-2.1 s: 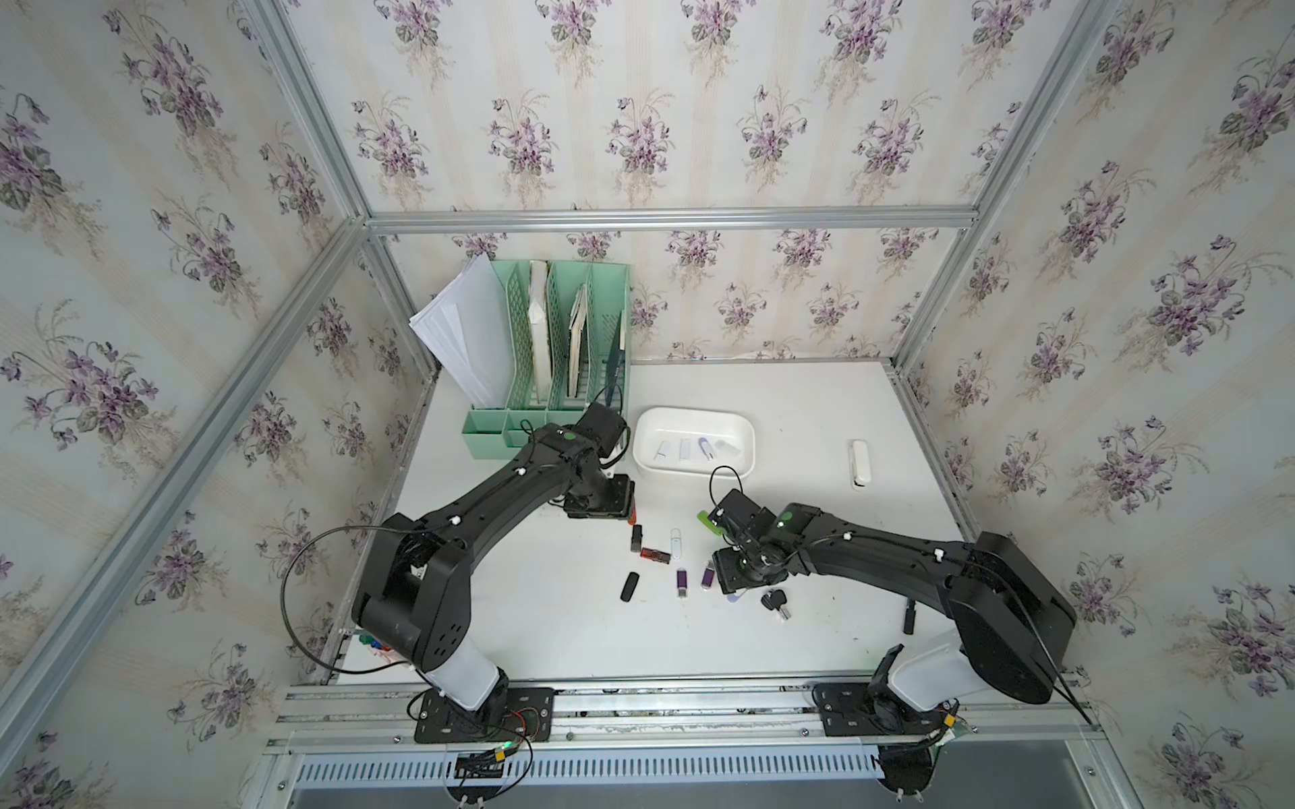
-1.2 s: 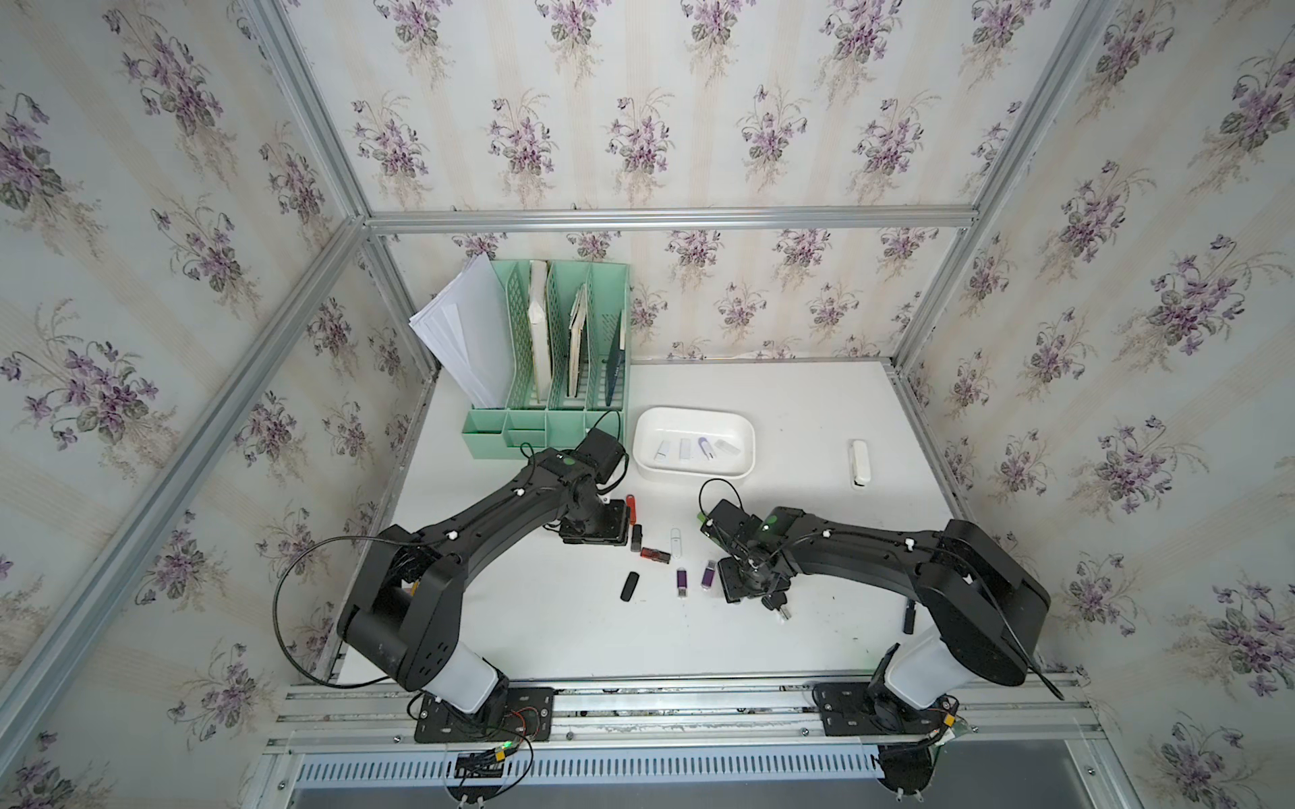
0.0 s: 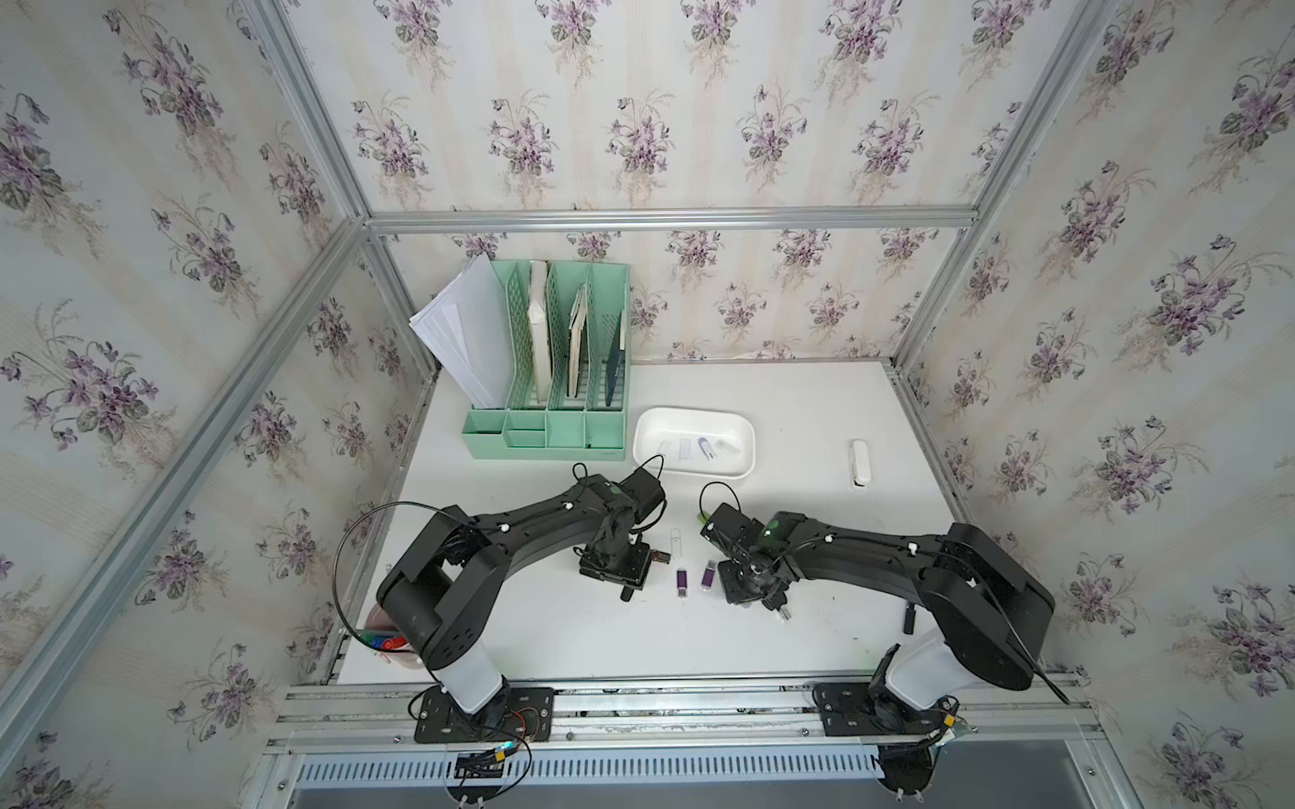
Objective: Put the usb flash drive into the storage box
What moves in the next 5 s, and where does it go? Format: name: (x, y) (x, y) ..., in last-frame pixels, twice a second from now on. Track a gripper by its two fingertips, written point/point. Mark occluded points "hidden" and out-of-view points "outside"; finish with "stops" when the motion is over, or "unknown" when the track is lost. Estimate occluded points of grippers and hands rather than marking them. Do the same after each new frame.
black flash drive: (629, 587) (629, 587) (627, 586) (623, 585) (622, 583) (617, 575) (610, 561) (605, 553) (606, 545) (612, 529) (632, 493)
robot's left gripper: (605, 578)/(638, 586) (608, 581)/(636, 591) (614, 583)/(633, 589) (617, 586)/(629, 590) (618, 584)/(629, 588) (613, 573)/(625, 576) (605, 558)/(617, 560) (600, 550)/(612, 552) (597, 550)/(610, 553) (602, 535)/(615, 537) (621, 488)/(635, 490)
robot's right gripper: (736, 592)/(747, 590) (737, 593)/(747, 591) (738, 594)/(748, 592) (736, 591)/(746, 589) (730, 545)/(740, 544) (720, 444)/(730, 444) (694, 449)/(702, 448) (696, 446)/(704, 444) (693, 449)/(701, 447) (694, 452)/(706, 450) (702, 427)/(720, 425)

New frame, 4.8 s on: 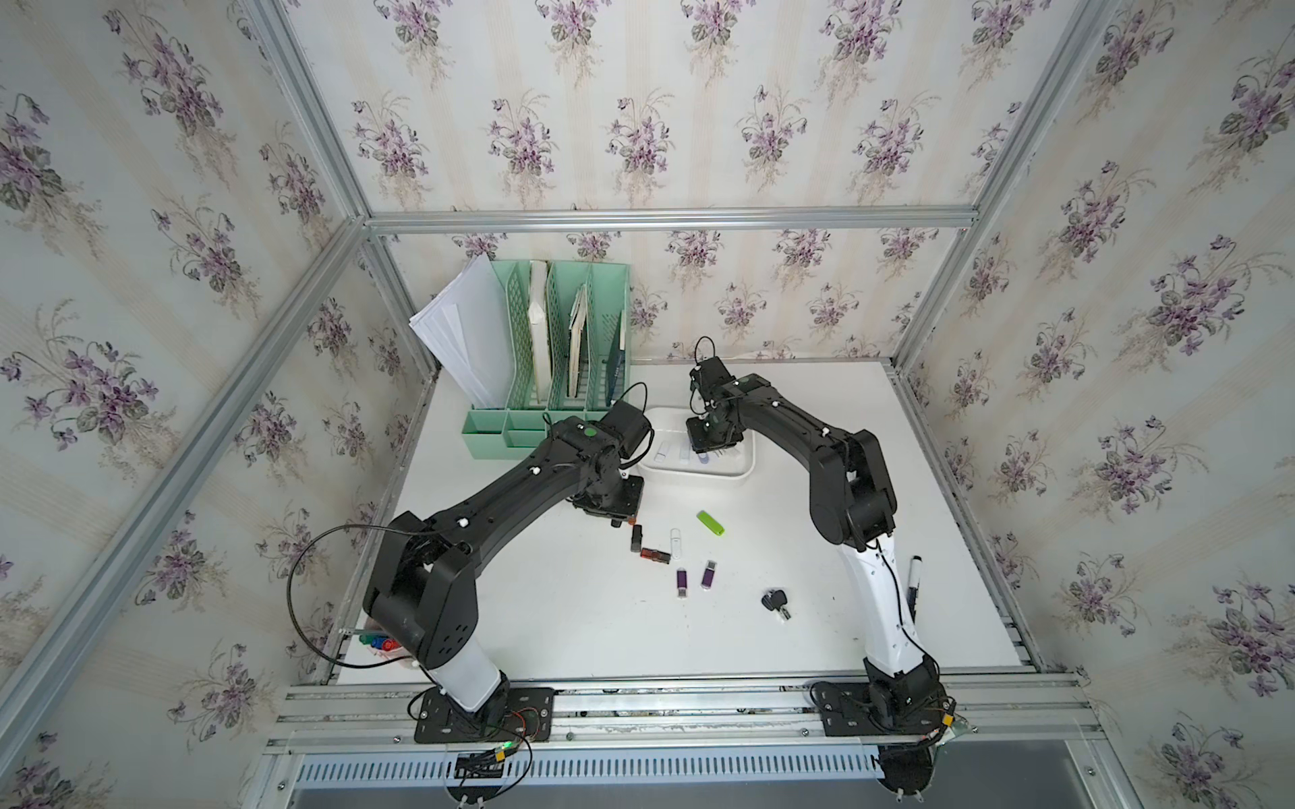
white storage box: (694, 441) (694, 441) (694, 441) (694, 441) (694, 441) (694, 441) (694, 442) (694, 443) (707, 446) (730, 456) (752, 465)
black flash drive: (617, 516) (650, 467) (672, 447) (672, 449) (672, 449) (672, 449) (672, 449) (672, 449) hidden hidden hidden
robot's left gripper: (612, 511)/(626, 514) (645, 462)/(658, 464) (670, 443)/(682, 445) (670, 447)/(681, 448) (671, 444)/(683, 445) (670, 435)/(689, 437) (637, 451)/(657, 453) (622, 492)/(642, 493) (640, 481)/(660, 482) (658, 463)/(677, 464) (683, 462)/(703, 464)
robot's right gripper: (694, 447)/(710, 444) (743, 428)/(762, 428) (777, 449)/(797, 451) (778, 466)/(798, 468) (778, 467)/(798, 469) (775, 469)/(796, 472) (725, 439)/(752, 439) (712, 442)/(738, 440) (719, 474)/(745, 471) (717, 499)/(743, 496) (723, 493)/(750, 490)

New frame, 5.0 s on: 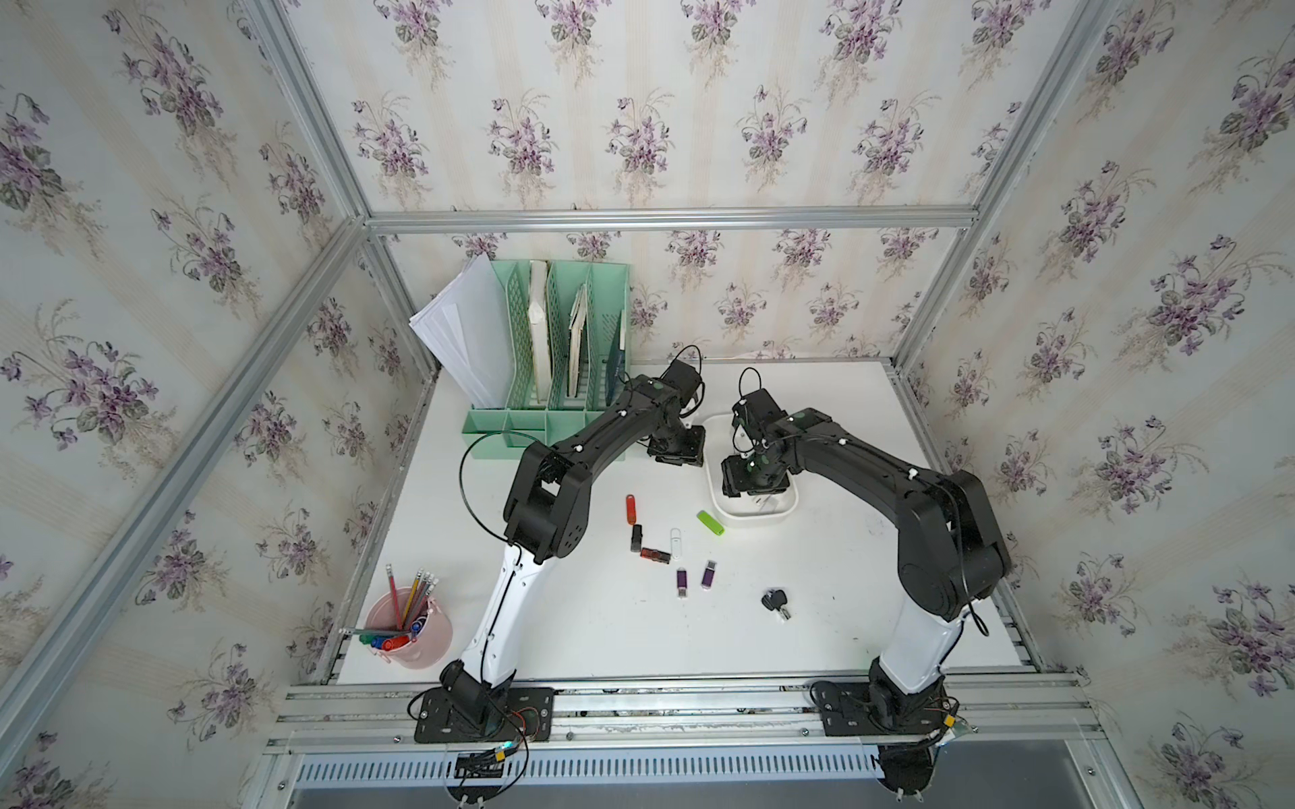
robot's left gripper: (683, 462)/(703, 464) (698, 475)/(718, 477) (607, 503)/(641, 505) (606, 508)/(638, 511) (611, 503)/(641, 508) (615, 508)/(635, 512) stops
robot's right gripper: (725, 491)/(752, 489) (744, 473)/(775, 472) (721, 499)/(751, 493) (699, 515)/(727, 506) (696, 535)/(723, 527) (700, 558)/(728, 551) (697, 573)/(727, 568) (697, 578)/(725, 575) (704, 578)/(722, 576) (708, 577)/(718, 576) (697, 549)/(706, 548)

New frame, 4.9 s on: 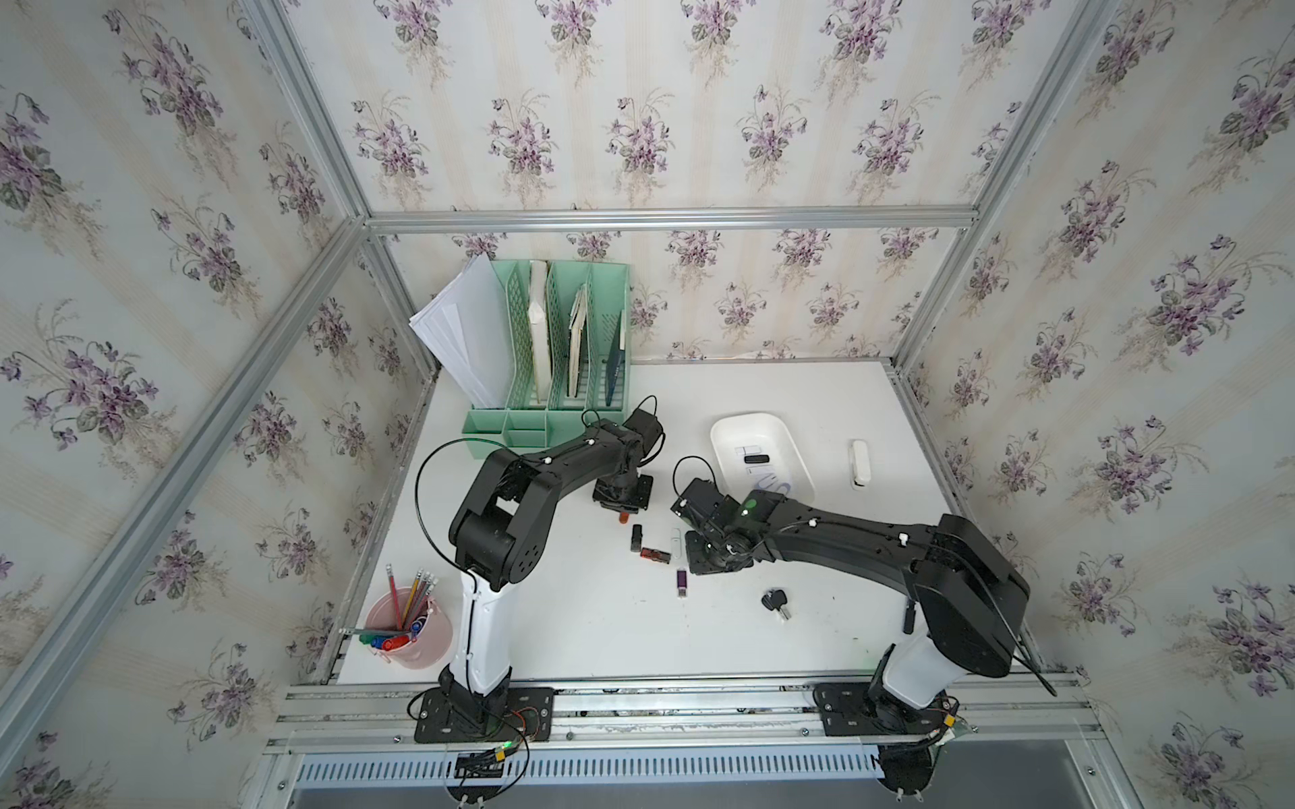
white storage box: (763, 467) (763, 467) (763, 467) (763, 467) (763, 467) (760, 471) (747, 481) (739, 485) (742, 483) stops
lavender flash drive: (777, 491) (777, 491) (777, 491) (777, 491) (777, 491) hidden (755, 512) stops
red flash drive: (625, 510) (625, 510) (625, 510) (625, 510) (623, 513) (620, 518) (618, 521) (617, 522) (623, 511) (632, 494) (680, 480)
robot's left gripper: (620, 514)/(630, 515) (620, 513)/(630, 515) (620, 513)/(630, 515) (620, 513)/(630, 514) (620, 513)/(630, 514) (616, 520)/(626, 521) (614, 522)/(625, 523) (613, 524)/(624, 525) (613, 525)/(623, 527) (619, 503)/(630, 504) (686, 463)/(697, 466)
robot's right gripper: (700, 560)/(709, 559) (731, 485)/(740, 485) (752, 468)/(761, 468) (739, 475)/(747, 474) (734, 468)/(752, 468) (748, 499)/(767, 497) (707, 522)/(726, 519) (714, 474)/(735, 473) (752, 446)/(777, 447) (763, 419)/(791, 422) (801, 459)/(831, 468)

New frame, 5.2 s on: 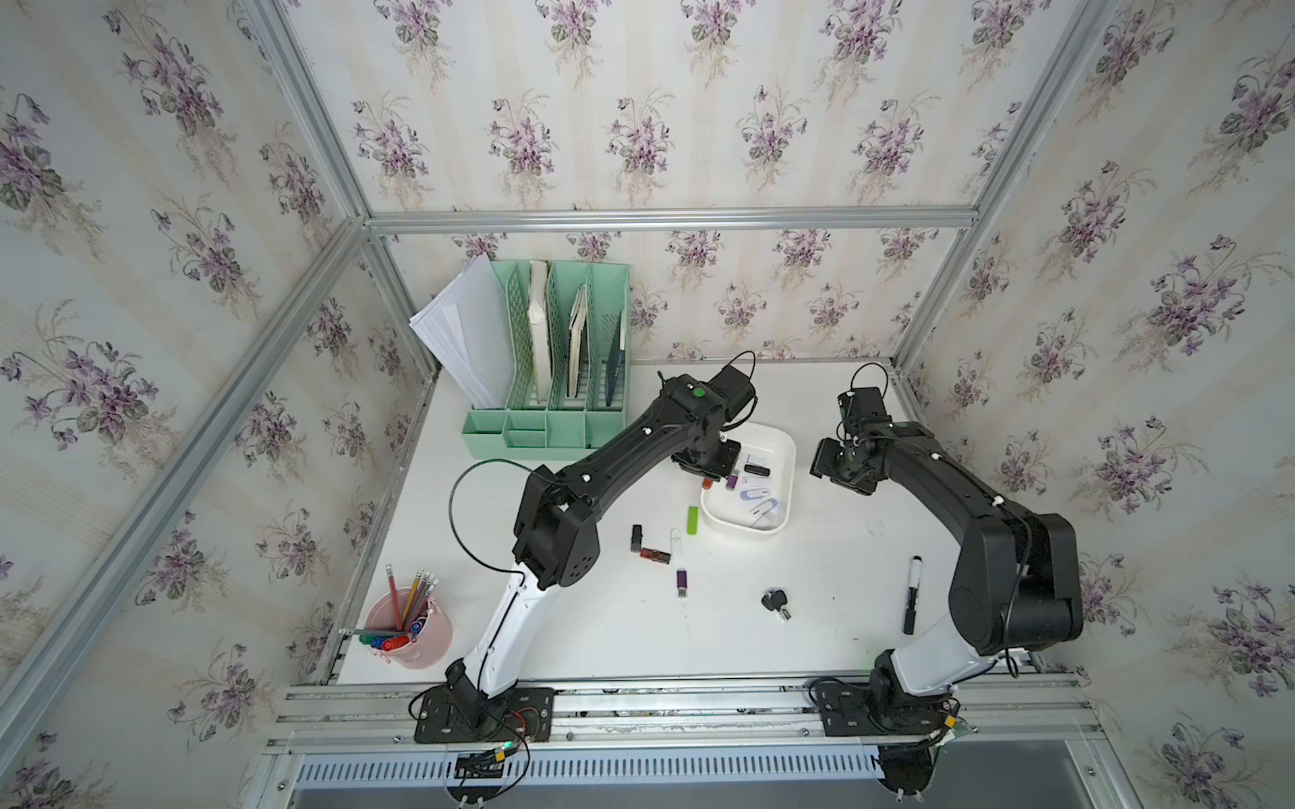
red flash drive: (710, 475) (728, 498) stops
robot's left gripper: (707, 472)/(718, 475) (727, 495)/(738, 499) (728, 501)/(738, 504) (724, 500)/(738, 505) (685, 469)/(715, 476) (612, 523)/(643, 529) (617, 526)/(647, 532) (620, 534)/(644, 540) (626, 537)/(641, 541) (627, 537)/(638, 540) (605, 534)/(616, 536)
robot's right gripper: (816, 469)/(846, 480) (828, 477)/(858, 491) (827, 478)/(858, 493) (827, 481)/(857, 495) (807, 478)/(839, 489) (737, 519)/(771, 520) (734, 535)/(768, 536) (723, 550)/(757, 548) (692, 574)/(724, 568) (678, 589)/(710, 581) (667, 597)/(698, 589)

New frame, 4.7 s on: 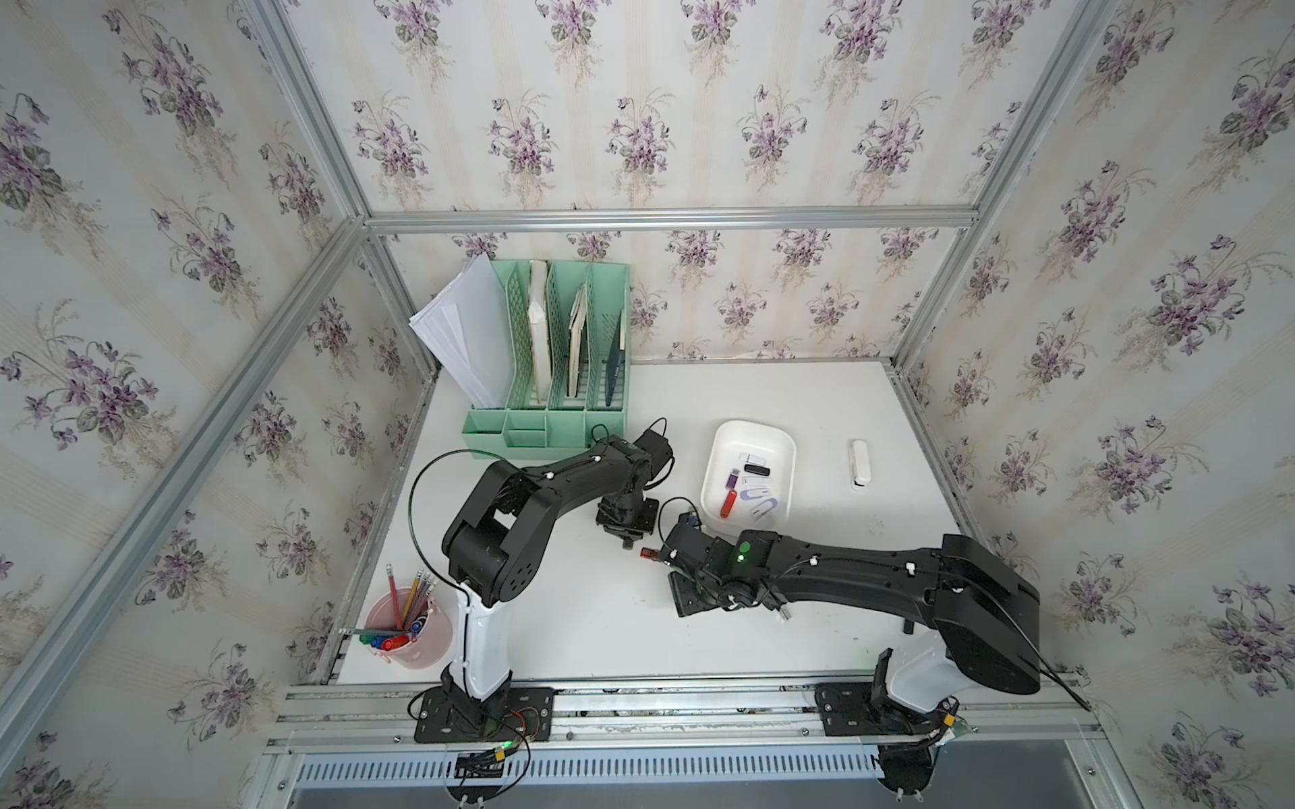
black and silver flash drive: (629, 536) (615, 539) (601, 542) stops
robot's left gripper: (624, 536)/(635, 538) (595, 540)/(606, 542) stops
robot's right gripper: (675, 597)/(707, 588) (664, 596)/(692, 588) (671, 589)/(694, 583) (679, 585)/(690, 581) (679, 584)/(688, 581) (692, 519)/(701, 518) (729, 469)/(738, 469) (728, 459)/(736, 460) (723, 453)/(732, 454) (727, 456)/(749, 457) (713, 527)/(737, 523)

